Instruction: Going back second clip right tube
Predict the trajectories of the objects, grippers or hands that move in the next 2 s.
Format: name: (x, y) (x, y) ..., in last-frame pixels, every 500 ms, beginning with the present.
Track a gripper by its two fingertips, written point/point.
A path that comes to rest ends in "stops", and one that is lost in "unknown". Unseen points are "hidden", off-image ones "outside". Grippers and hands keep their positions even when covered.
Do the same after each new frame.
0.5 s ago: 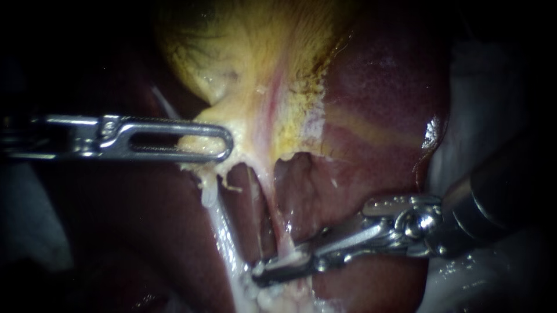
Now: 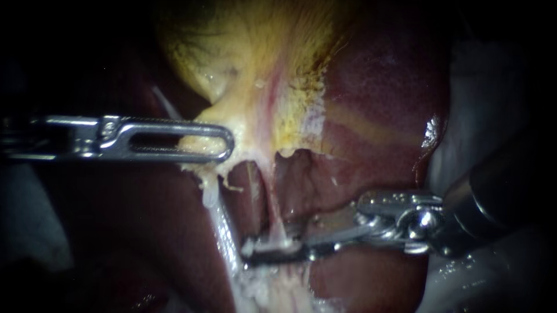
white surgical clip: (272, 247) (272, 239) (269, 241) (278, 238) (285, 236)
yellow gallbladder: (253, 70) (253, 70) (253, 70) (260, 71) (265, 72)
thin pink tube: (273, 206) (275, 204) (275, 205) (286, 206) (294, 206)
left gripper: (234, 146)/(230, 139) (234, 146)/(230, 139) (233, 147)/(229, 140) (251, 152)/(246, 145) (265, 156)/(260, 150)
right gripper: (246, 243)/(244, 259) (248, 201)/(243, 250) (296, 178)/(291, 230) (319, 158)/(317, 214) (337, 142)/(339, 202)

